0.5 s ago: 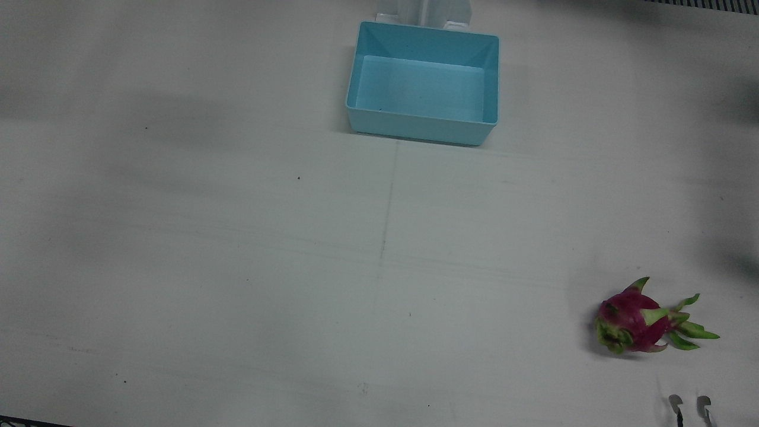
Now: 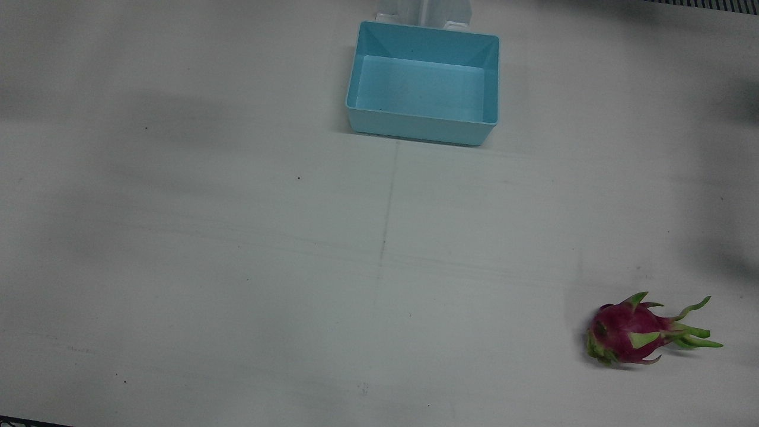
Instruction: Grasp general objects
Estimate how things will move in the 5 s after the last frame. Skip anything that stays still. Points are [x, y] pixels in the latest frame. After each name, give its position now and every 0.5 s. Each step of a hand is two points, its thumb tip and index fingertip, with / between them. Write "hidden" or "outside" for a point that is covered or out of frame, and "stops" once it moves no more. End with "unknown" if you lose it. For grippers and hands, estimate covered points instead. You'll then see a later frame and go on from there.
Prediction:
pink dragon fruit: [634, 332] [634, 332] [634, 332] [634, 332] [634, 332] [634, 332] [634, 332] [634, 332] [634, 332] [618, 308] [602, 284]
white five-fingered robot hand: outside outside outside [630, 282]/[650, 383] [617, 275]/[633, 373] [607, 273]/[619, 367] [612, 282]/[626, 376] [614, 288]/[630, 377] [614, 291]/[633, 372] [598, 269]/[617, 348] [582, 247]/[600, 324]

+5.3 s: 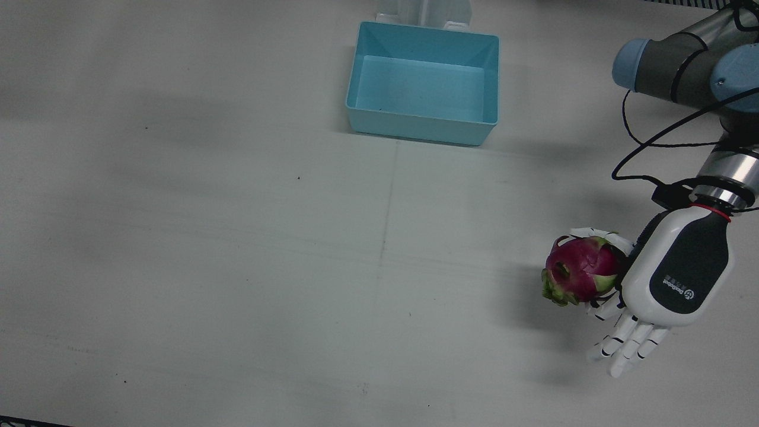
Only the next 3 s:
pink dragon fruit: [592, 268] [562, 208] [532, 148] [503, 95] [476, 90] [448, 86] [428, 82]
white five-fingered robot hand: [572, 232]/[589, 308] [553, 173]/[551, 250] [534, 114]/[513, 191] [516, 60]/[476, 137] [498, 41]/[441, 116] [480, 22]/[406, 95] [467, 7]/[379, 79]

